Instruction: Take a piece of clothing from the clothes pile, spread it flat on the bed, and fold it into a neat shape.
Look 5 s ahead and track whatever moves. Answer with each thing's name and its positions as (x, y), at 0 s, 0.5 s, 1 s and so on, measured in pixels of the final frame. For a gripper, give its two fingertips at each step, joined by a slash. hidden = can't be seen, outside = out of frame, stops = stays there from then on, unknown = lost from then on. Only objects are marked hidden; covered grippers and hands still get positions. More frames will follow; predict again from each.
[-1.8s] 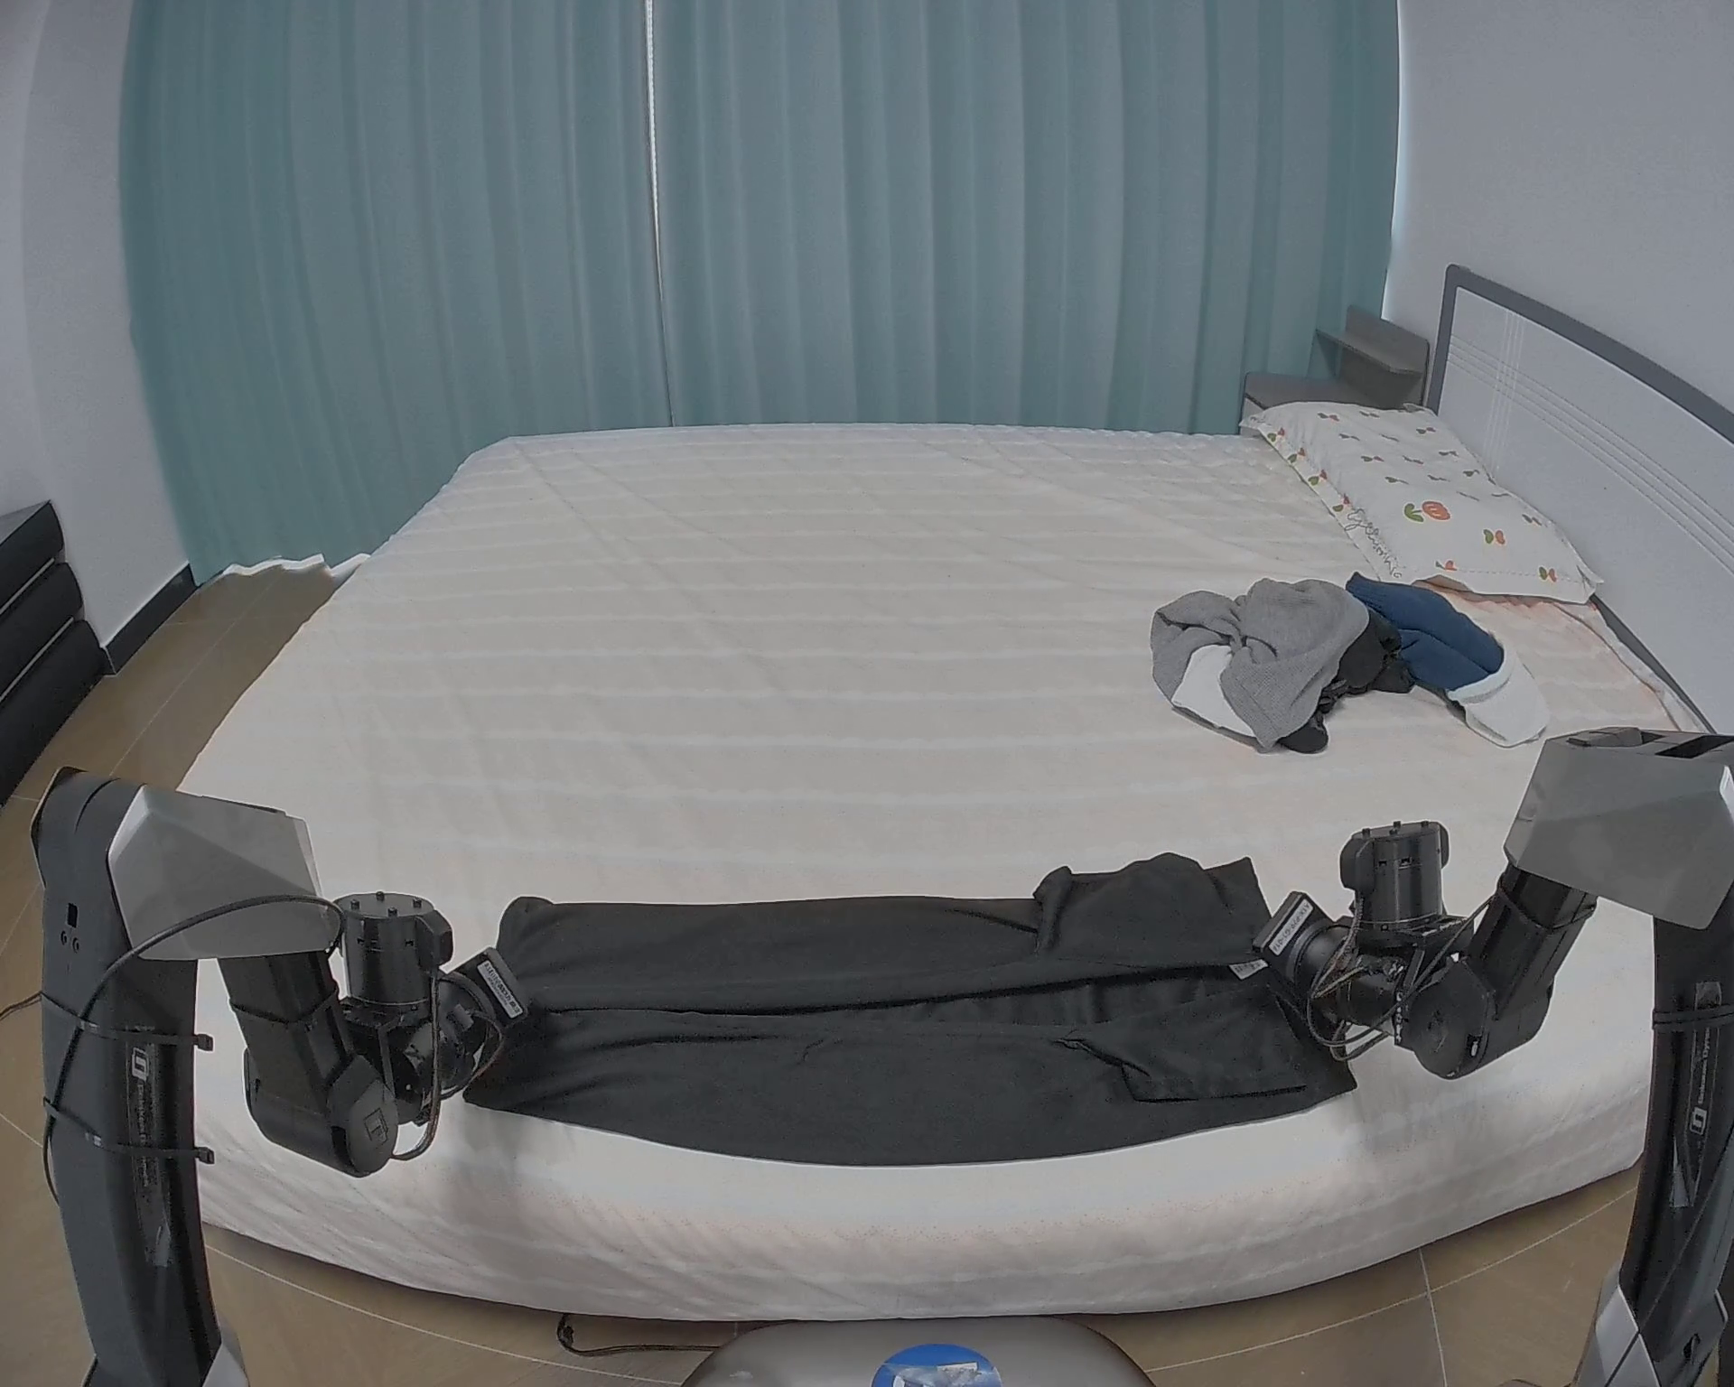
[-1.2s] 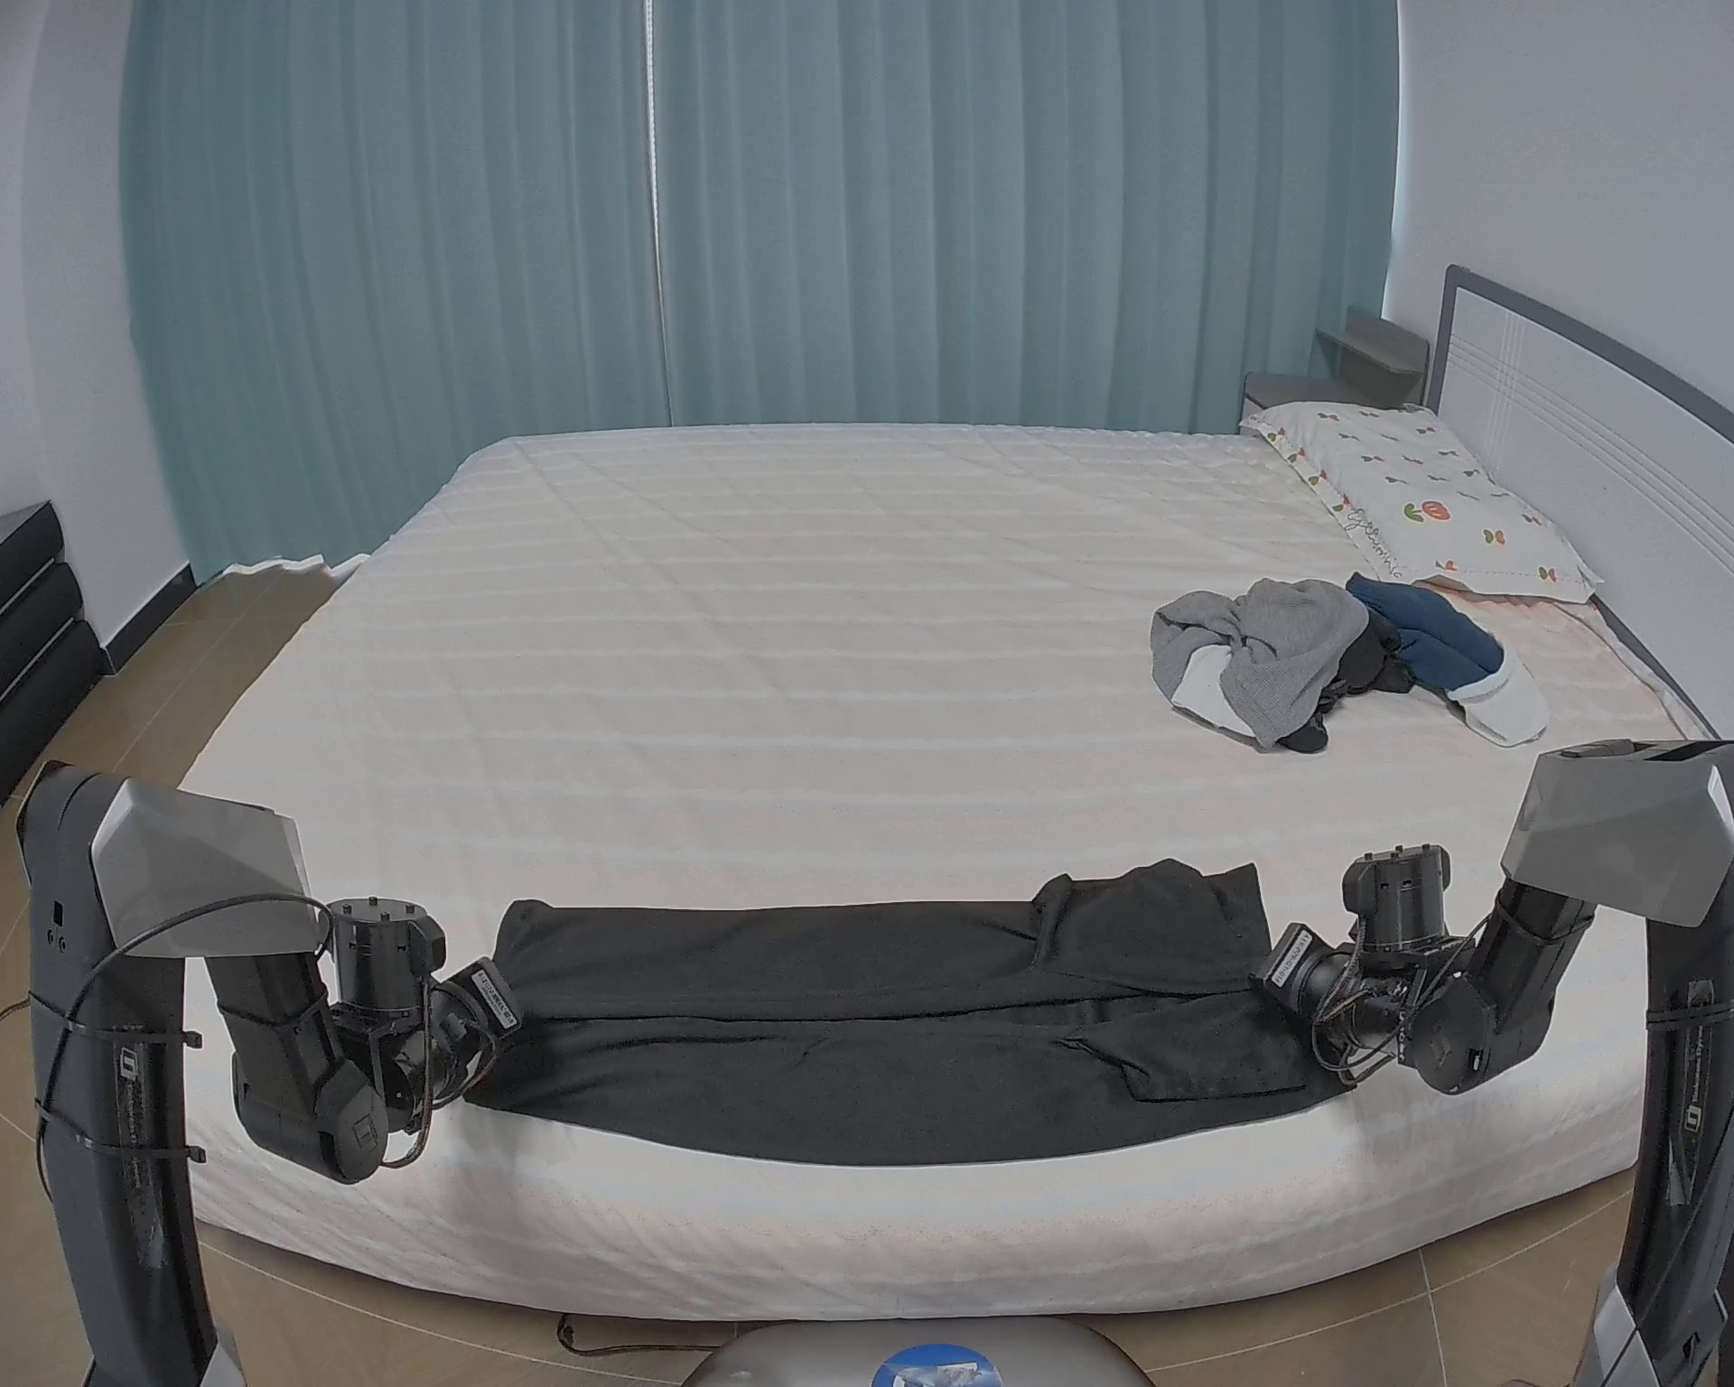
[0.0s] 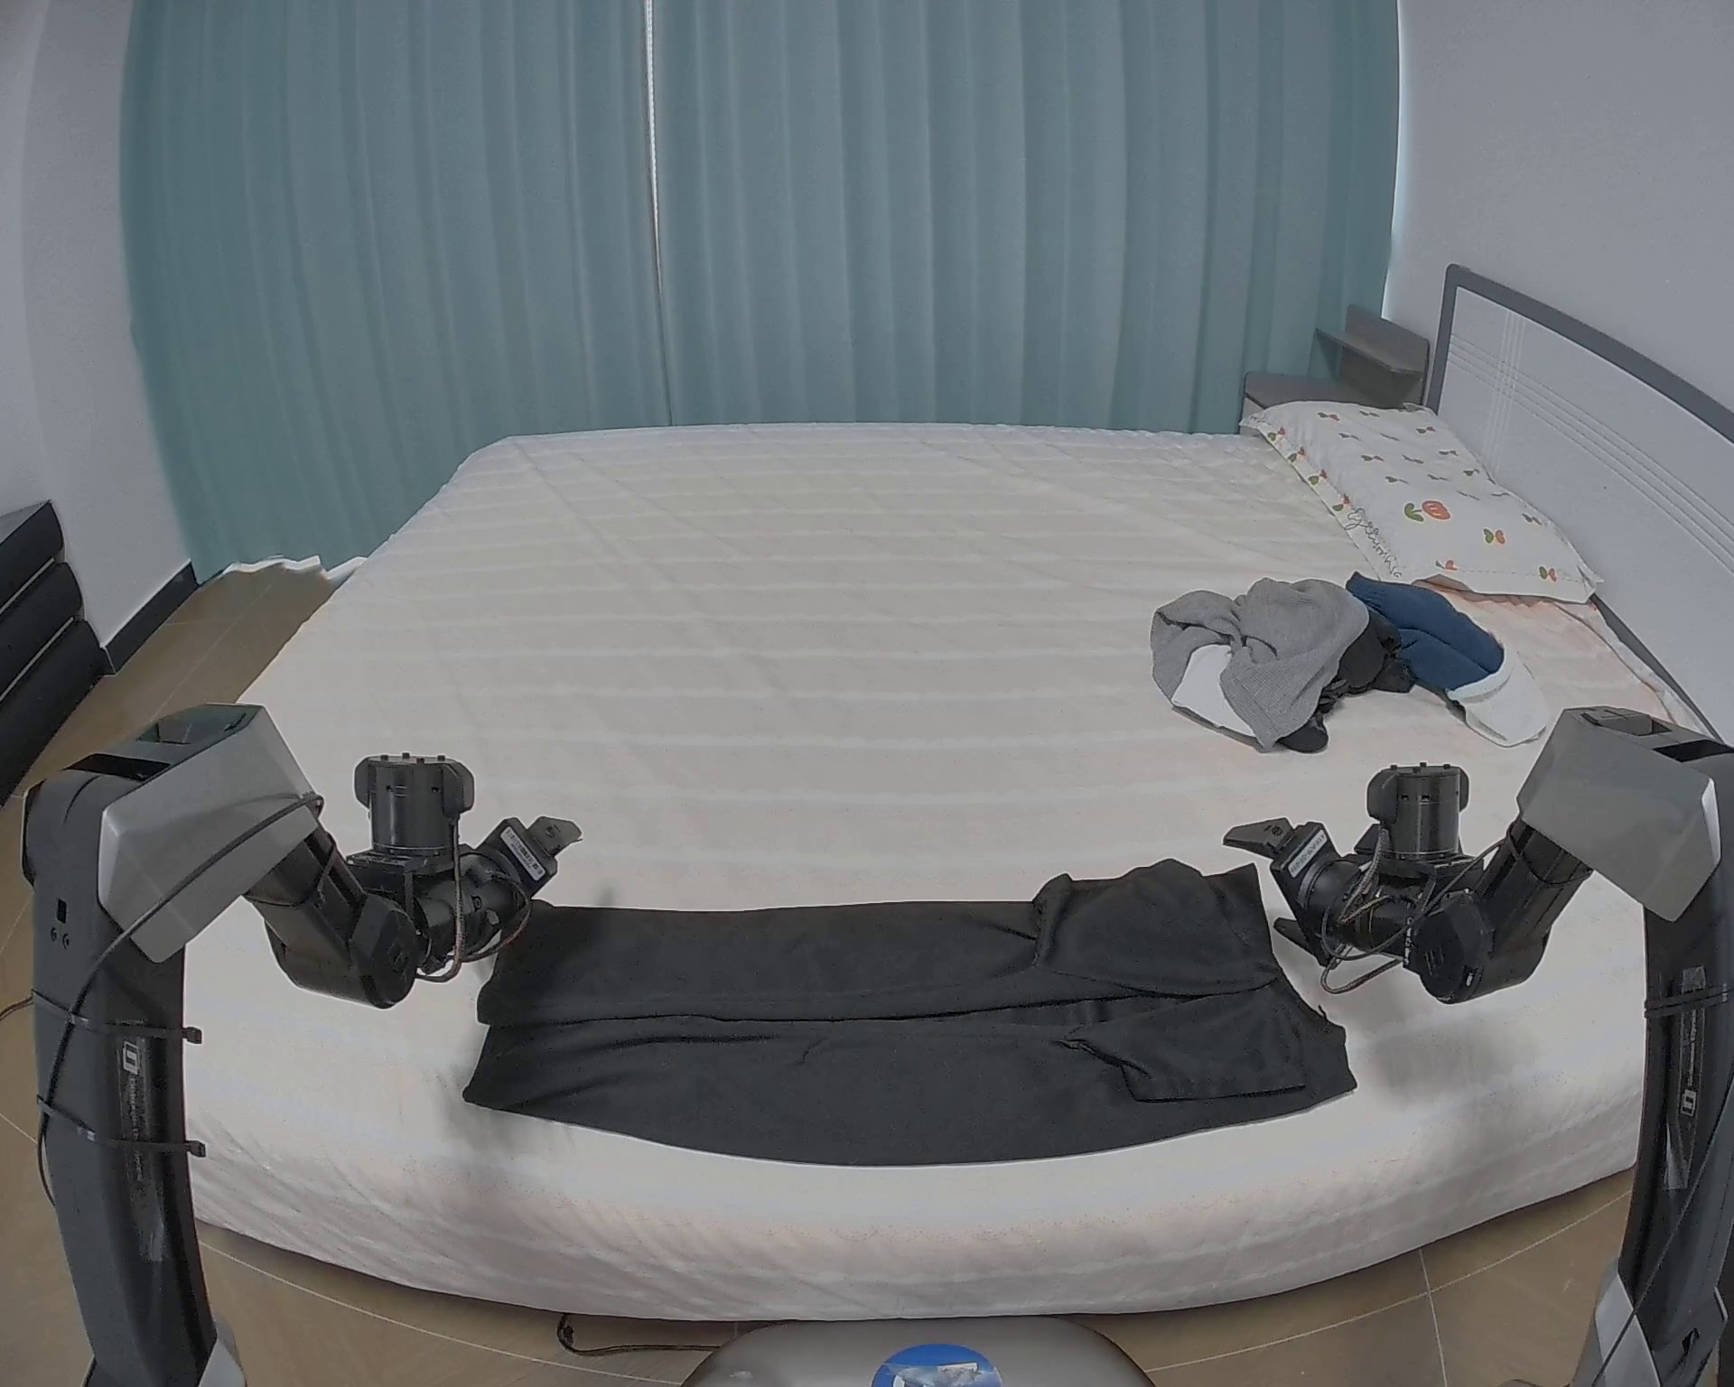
robot's left gripper: (500, 906)/(572, 835) (528, 914)/(552, 890) (514, 905)/(518, 900) (514, 909)/(518, 904) (515, 913)/(519, 909) (487, 940)/(549, 868) (484, 963)/(561, 908) (487, 998)/(575, 965) (497, 1012)/(583, 981) (535, 985)/(543, 982) (533, 976)/(540, 974)
robot's right gripper: (1236, 827)/(1282, 911) (1242, 834)/(1285, 916) (1233, 811)/(1277, 891) (1245, 850)/(1249, 857) (1261, 833)/(1263, 837) (1248, 826)/(1277, 880) (1247, 847)/(1289, 926) stops

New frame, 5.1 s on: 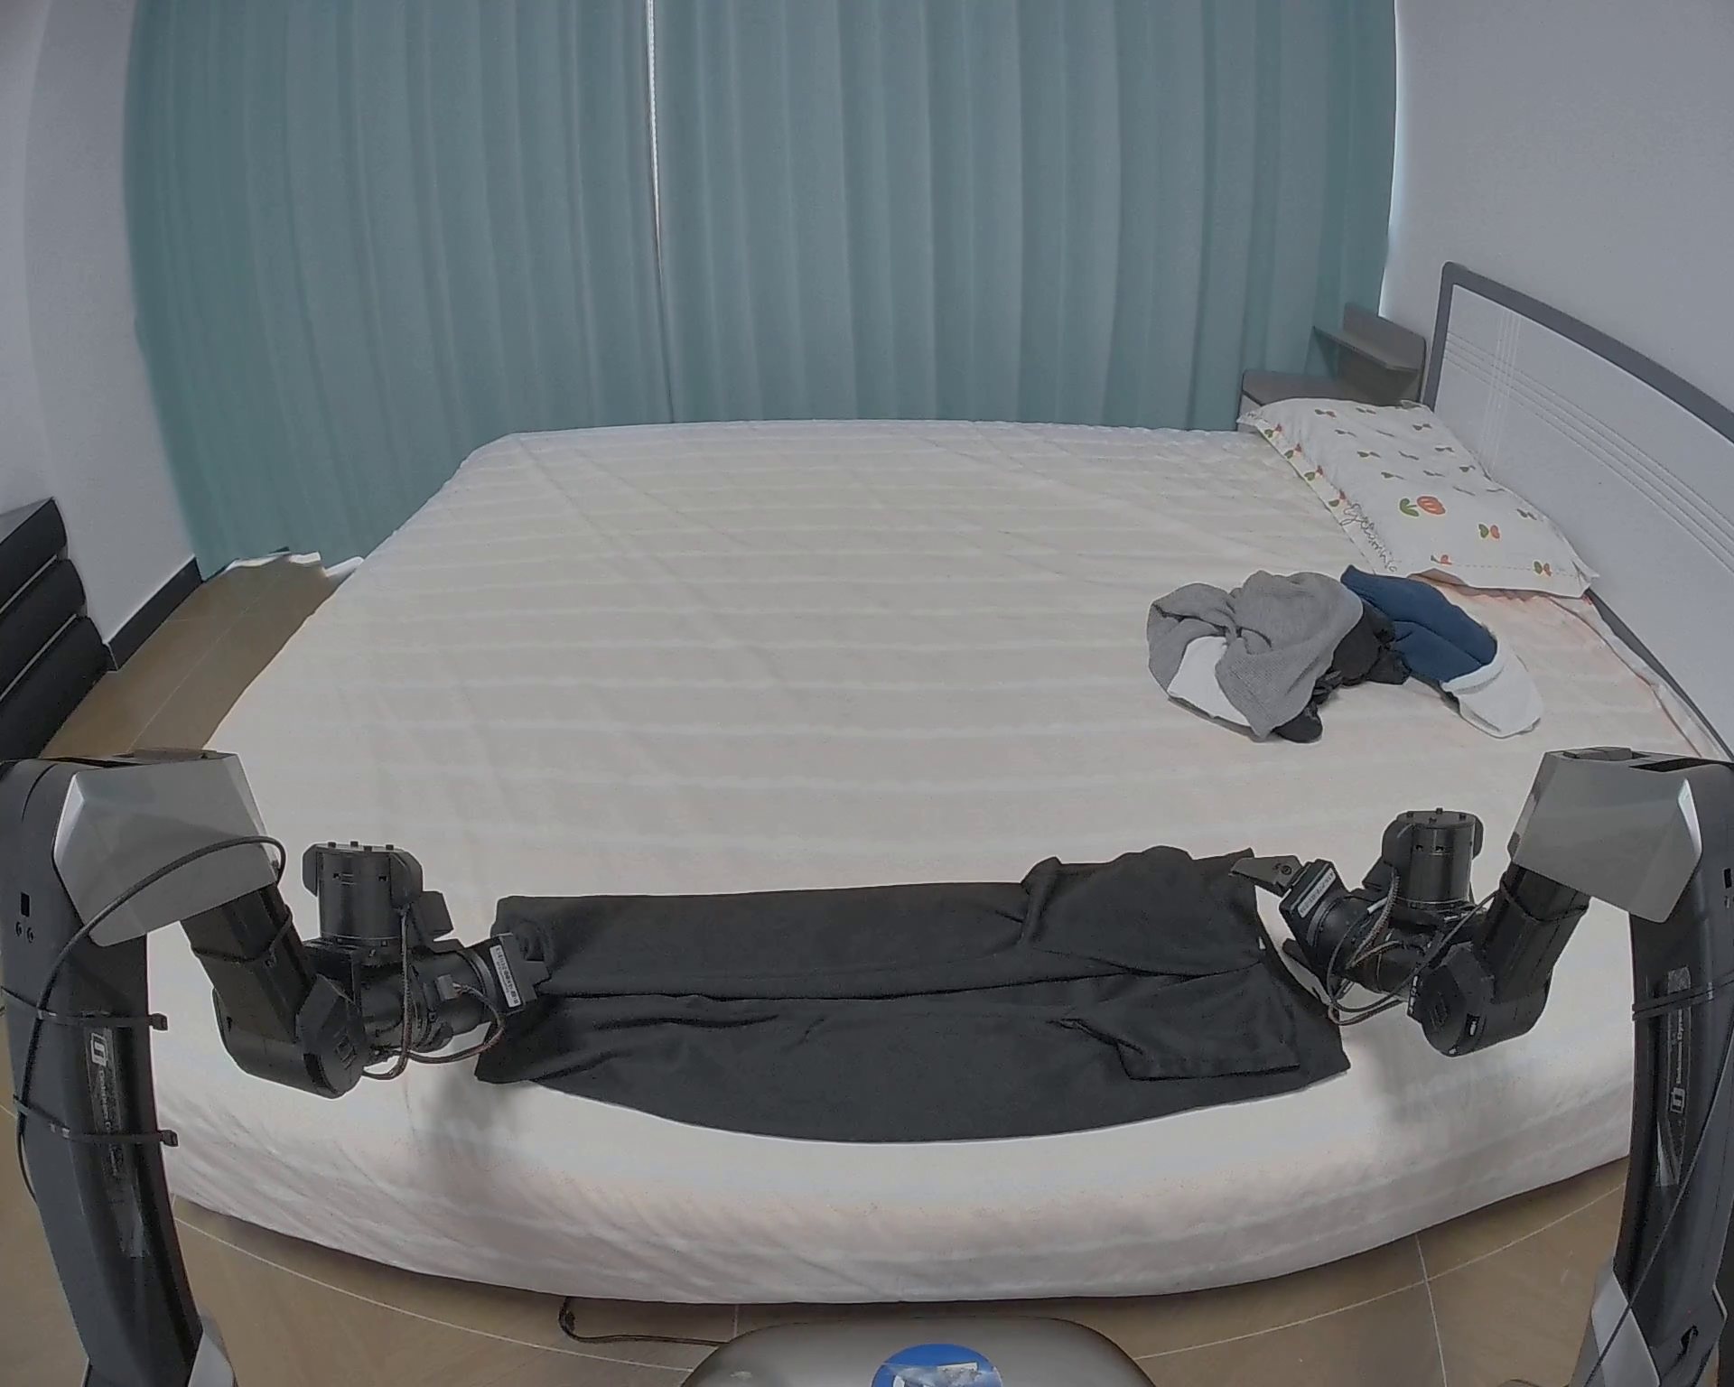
black trousers: (924, 1002) (926, 967) (915, 964) (845, 964) (769, 966) (698, 969) (635, 972) (580, 975) (580, 975) (593, 976) (690, 978)
robot's left gripper: (533, 975)/(541, 972) (562, 936)/(569, 932) (575, 912)/(582, 907) (594, 895)/(601, 889) (616, 892)/(624, 886) (652, 895)/(660, 889) (660, 896)/(667, 890) (643, 934)/(714, 879) (590, 873)/(662, 788) (520, 850)/(563, 751) (477, 867)/(512, 770)

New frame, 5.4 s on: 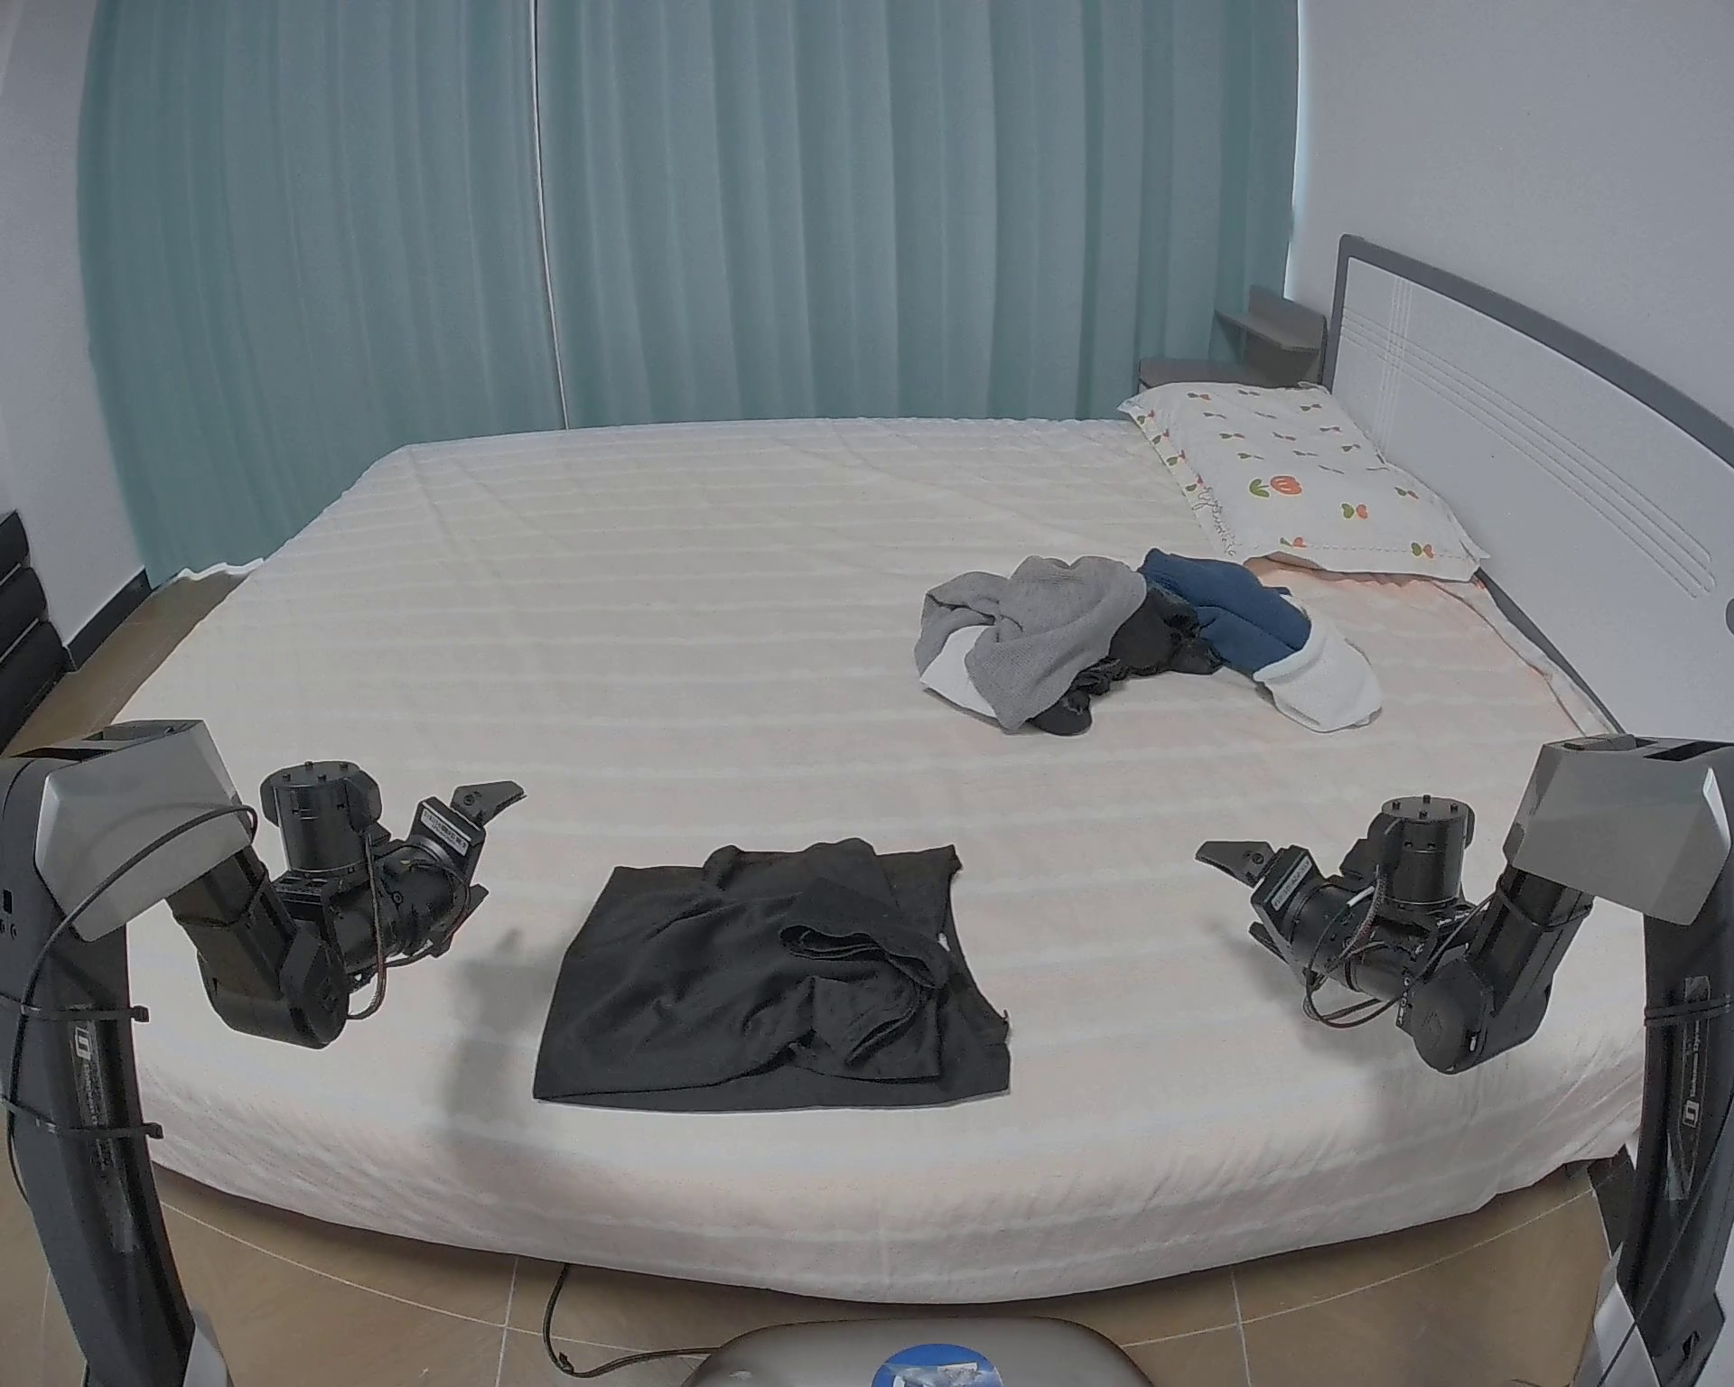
black trousers: (775, 981) (851, 987) (927, 993) (1002, 1000) stops
robot's right gripper: (1210, 840)/(1258, 916) (1110, 857)/(1178, 925) (974, 842)/(1069, 901) (933, 906)/(1035, 950) (1049, 829)/(1139, 880) (1107, 806)/(1189, 862) (1099, 804)/(1176, 855) (1145, 813)/(1149, 815) (1117, 796)/(1192, 850) (1115, 929)/(1196, 980) (1070, 986)/(1155, 1031)

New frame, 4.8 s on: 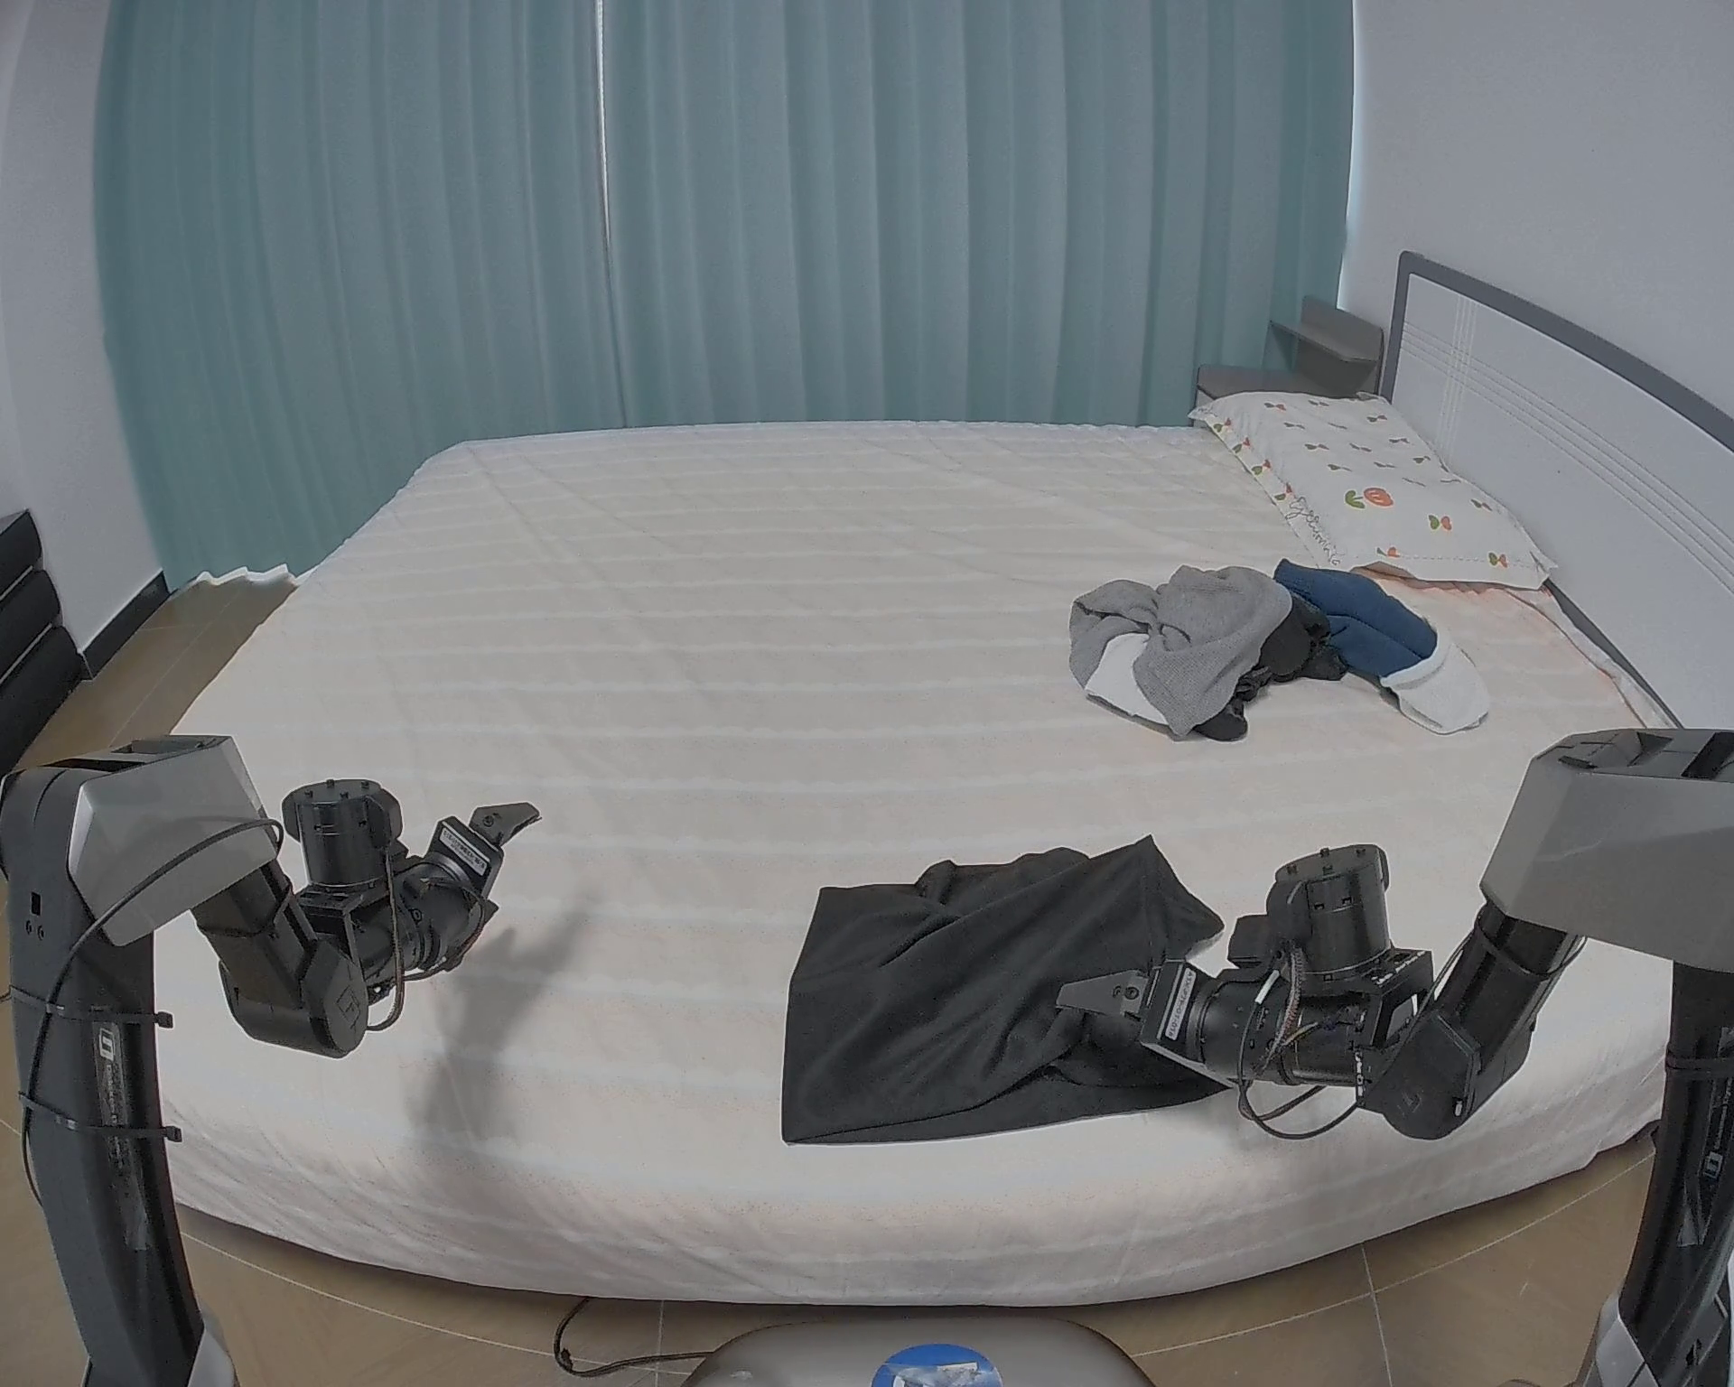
black trousers: (1005, 994) (1005, 994) (1005, 994) (1005, 994) (1010, 995) (1014, 997) (1017, 1012) (1019, 1037) stops
robot's right gripper: (1070, 980)/(1155, 1026) (1080, 1001)/(1164, 1045) (1133, 1021)/(1139, 1024) (1194, 1029)/(1198, 1030) (1263, 1025)/(1268, 1026) (1248, 1048)/(1280, 1052) (1204, 881)/(1272, 940) (1139, 833)/(1203, 893) (1163, 865)/(1182, 882) (1206, 862)/(1210, 865) (1219, 868)/(1222, 872)

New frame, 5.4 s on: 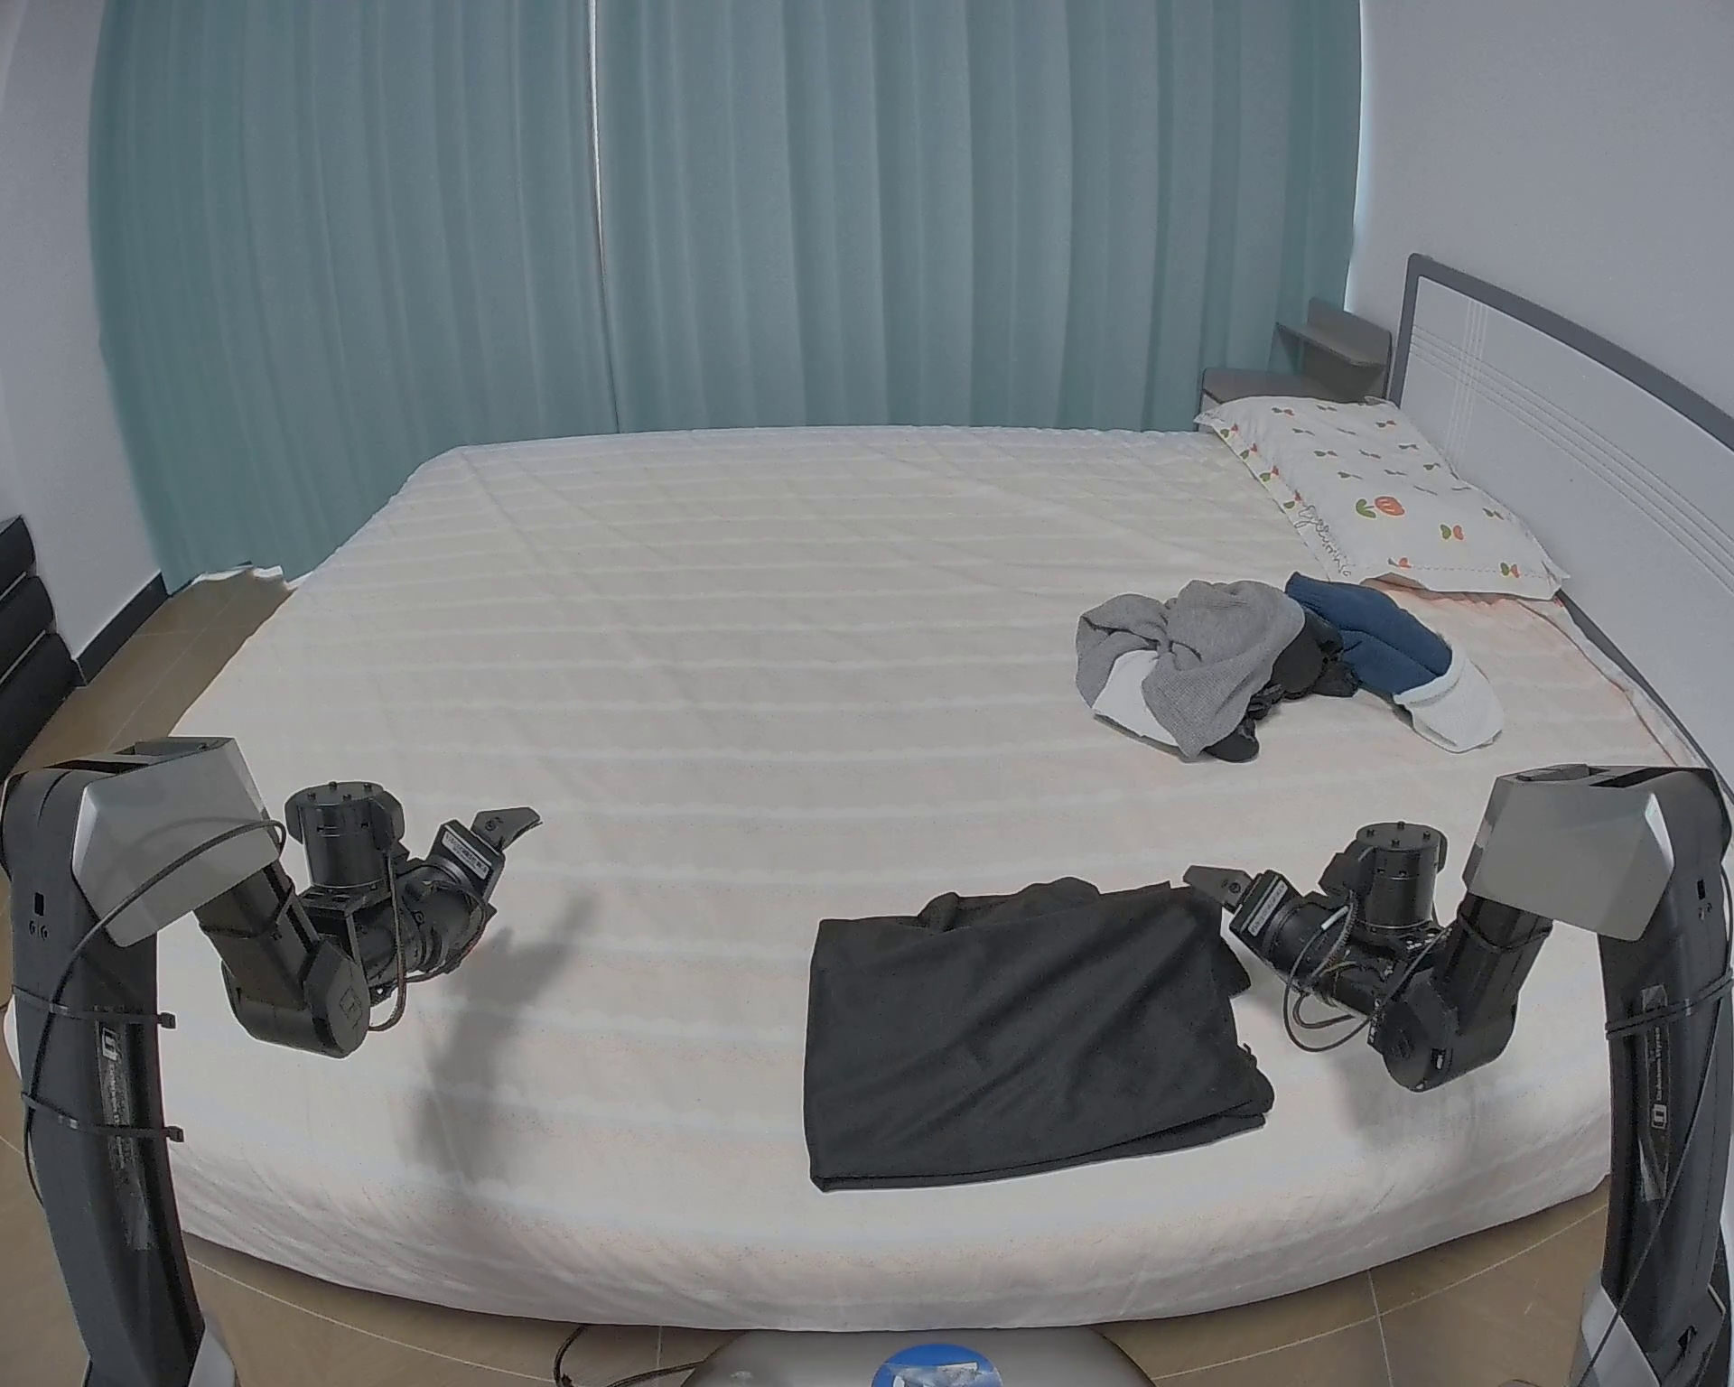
black trousers: (1024, 1035) (1024, 1027) (1019, 1000) (1022, 997) (1030, 997) (1030, 997) (998, 999) (918, 1002) (908, 1016) stops
robot's left gripper: (490, 907)/(532, 819) (490, 907)/(532, 819) (490, 907)/(532, 820) (490, 907)/(533, 819) (490, 907)/(533, 820) (490, 906)/(532, 818) (543, 919)/(592, 832) (573, 917)/(625, 831) (653, 934)/(729, 868) (671, 928)/(756, 870) (699, 917)/(729, 896)
robot's right gripper: (1194, 863)/(1252, 920) (1190, 997)/(1260, 1020) (1186, 1001)/(1256, 1020) (1229, 1027)/(1235, 1027) (1251, 1043)/(1255, 1043) (1224, 1011)/(1295, 1018) (1223, 945)/(1287, 979) (1211, 889)/(1268, 944) (1128, 856)/(1196, 912) (1070, 823)/(1143, 878) (1058, 864)/(1115, 902)

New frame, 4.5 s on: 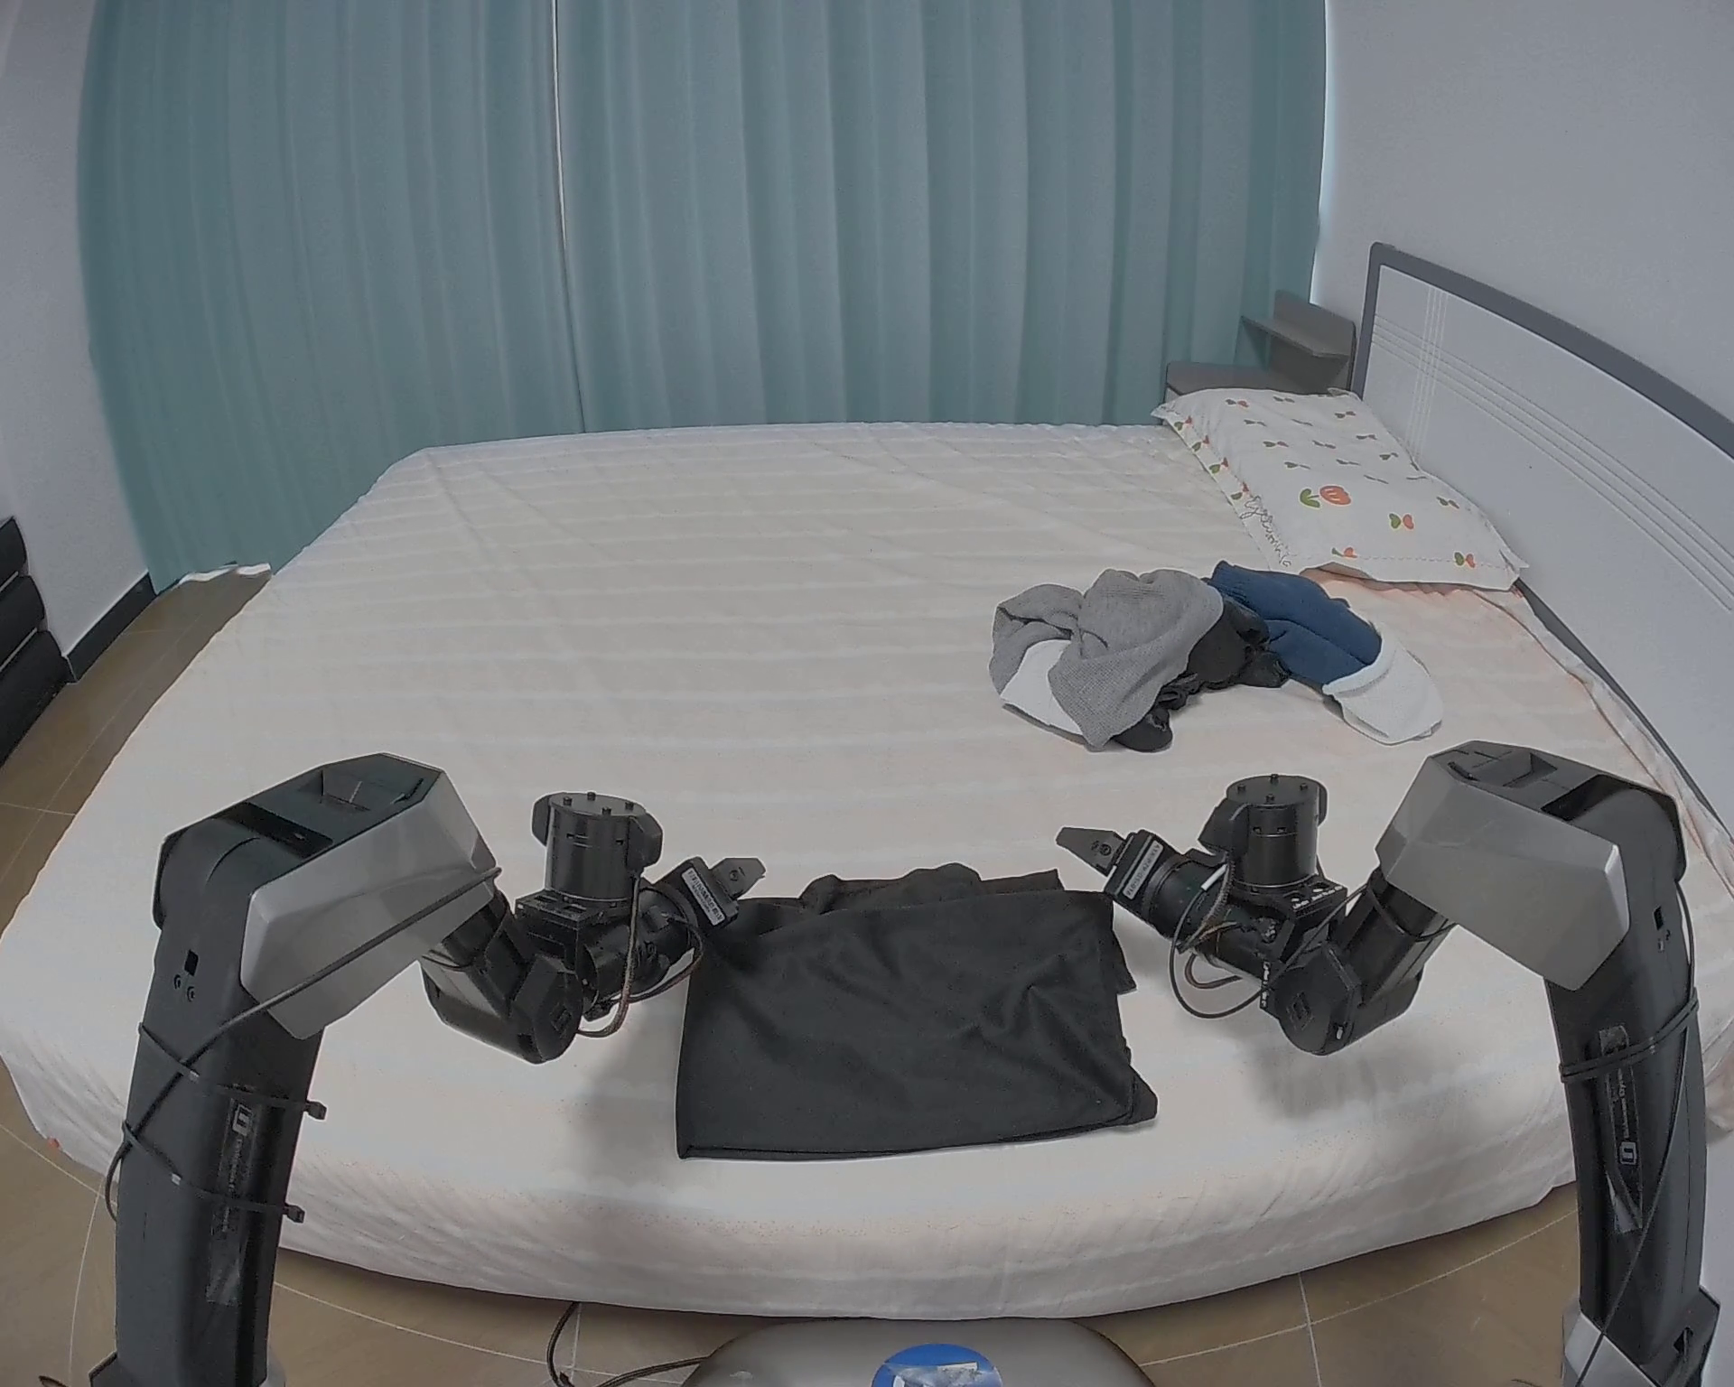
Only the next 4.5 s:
robot's left gripper: (671, 928)/(756, 870) (699, 917)/(729, 896) (697, 901)/(702, 898) (687, 909)/(706, 895) (661, 951)/(742, 884) (681, 988)/(772, 940) (683, 1013)/(782, 981) (693, 1017)/(774, 992) (708, 1012)/(716, 1010) (699, 1004)/(706, 1002)
robot's right gripper: (1070, 823)/(1143, 878) (1058, 864)/(1115, 902) (1091, 851)/(1096, 855) (1084, 847)/(1101, 859) (1131, 808)/(1193, 878) (1195, 835)/(1242, 912) (1188, 860)/(1236, 935) stops

